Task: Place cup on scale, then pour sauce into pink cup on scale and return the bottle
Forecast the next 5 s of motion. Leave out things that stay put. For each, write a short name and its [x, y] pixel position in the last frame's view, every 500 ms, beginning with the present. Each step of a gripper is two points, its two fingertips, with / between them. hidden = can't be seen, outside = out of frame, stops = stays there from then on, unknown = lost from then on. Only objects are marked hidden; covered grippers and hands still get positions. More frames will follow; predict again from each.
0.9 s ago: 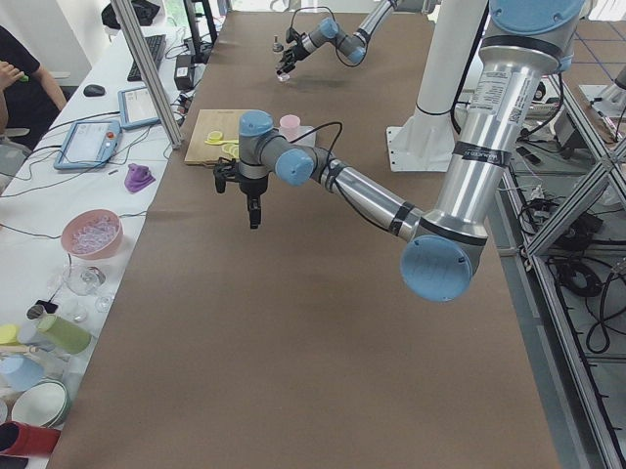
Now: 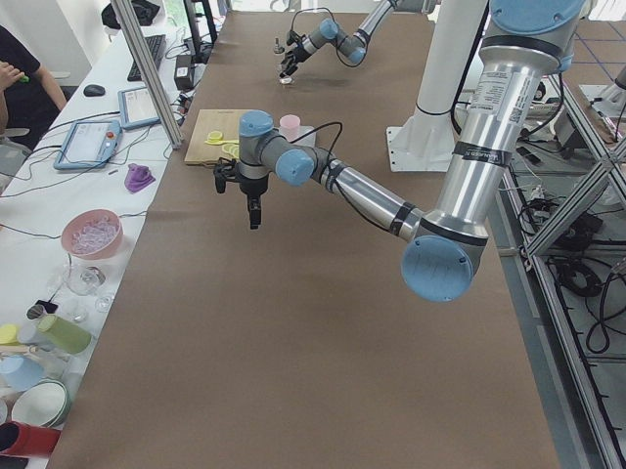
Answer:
robot's left gripper: [254, 228]/[252, 206] [253, 228]/[251, 206] [253, 228]/[251, 207] [253, 227]/[251, 206] [253, 227]/[251, 205] [251, 221]/[249, 199] [237, 247]/[242, 223] [265, 319]/[267, 287] [274, 334]/[273, 300] [284, 348]/[281, 313] [285, 349]/[282, 314]
robot's right gripper: [281, 74]/[281, 64] [287, 71]/[287, 61] [300, 63]/[299, 54] [318, 53]/[317, 45] [317, 26]/[316, 20] [306, 15]/[305, 7] [307, 5]/outside [310, 1]/outside [318, 5]/outside stops

